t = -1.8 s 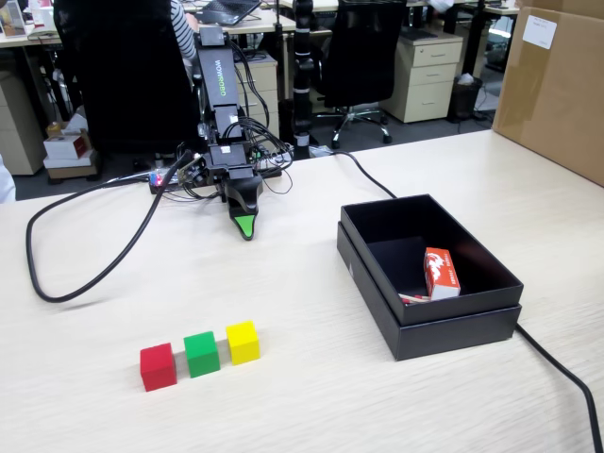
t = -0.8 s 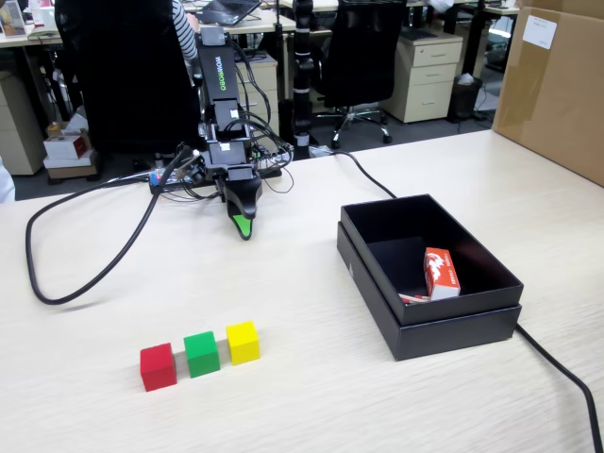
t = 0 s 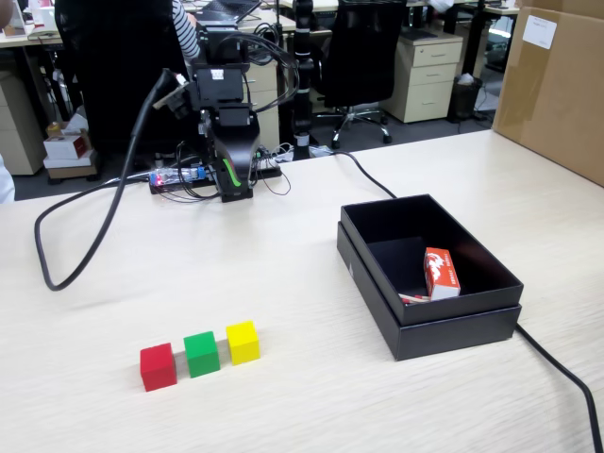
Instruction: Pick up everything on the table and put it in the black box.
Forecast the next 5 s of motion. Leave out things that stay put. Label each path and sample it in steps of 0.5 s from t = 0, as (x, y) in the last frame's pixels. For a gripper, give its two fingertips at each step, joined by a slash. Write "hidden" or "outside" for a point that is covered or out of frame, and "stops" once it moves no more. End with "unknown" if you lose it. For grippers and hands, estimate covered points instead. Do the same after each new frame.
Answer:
red cube: (158, 367) (158, 367) (158, 367) (158, 367) (158, 367) (156, 356) (147, 330) (209, 241) (331, 169) (360, 204) (389, 240)
black robot gripper: (237, 187)/(244, 187) (183, 211)/(176, 196) (151, 306)/(140, 320) (150, 336)/(138, 357) (165, 353)/(161, 376) (157, 351)/(151, 372) (145, 332)/(135, 350) (202, 251)/(204, 258) (317, 178)/(341, 174) (347, 199)/(378, 197) (376, 219)/(415, 221)

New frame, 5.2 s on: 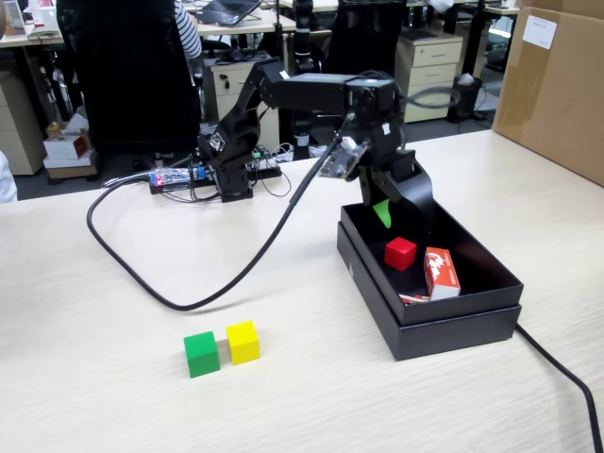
green cube: (202, 354) (202, 354) (202, 354) (202, 354) (202, 354) (201, 350) (195, 332) (231, 281) (340, 204) (384, 208) (390, 254)
black robot gripper: (388, 227)/(429, 230) (315, 208)/(338, 195) (230, 282)/(233, 292) (205, 316)/(202, 332) (200, 333)/(196, 350) (203, 340)/(201, 358) (198, 330)/(196, 348) (232, 285)/(237, 297) (335, 212)/(356, 213) (377, 214)/(402, 215) (378, 245)/(404, 252)

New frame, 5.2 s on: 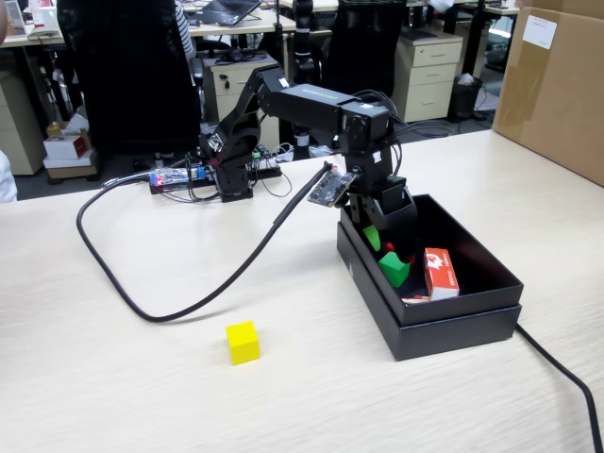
yellow cube: (243, 343) (243, 343) (243, 343) (243, 343) (243, 343) (247, 311) (292, 225) (379, 161) (378, 227) (375, 260) (375, 260)
black robot gripper: (377, 251)/(406, 260) (336, 271)/(356, 282) (294, 291)/(306, 303) (252, 310)/(256, 324) (242, 331)/(243, 349) (242, 313)/(242, 330) (284, 233)/(292, 241) (369, 170)/(393, 169) (371, 230)/(394, 236) (369, 238)/(397, 248) (321, 224)/(339, 223)

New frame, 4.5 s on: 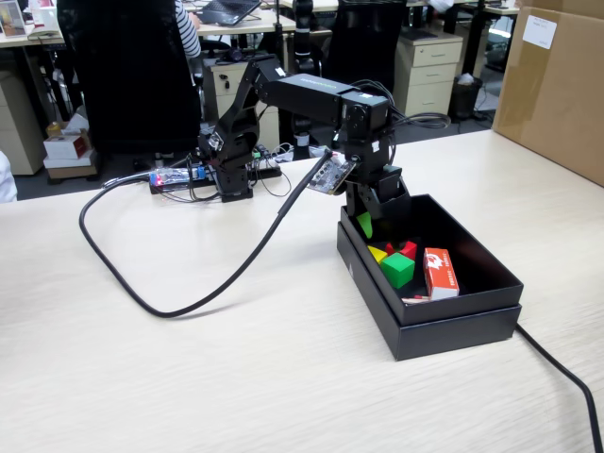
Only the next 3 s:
black robot gripper: (369, 238)/(397, 248) (321, 224)/(339, 223) (273, 210)/(280, 197) (253, 214)/(256, 192) (252, 228)/(255, 201) (250, 237)/(254, 206) (249, 237)/(252, 206)

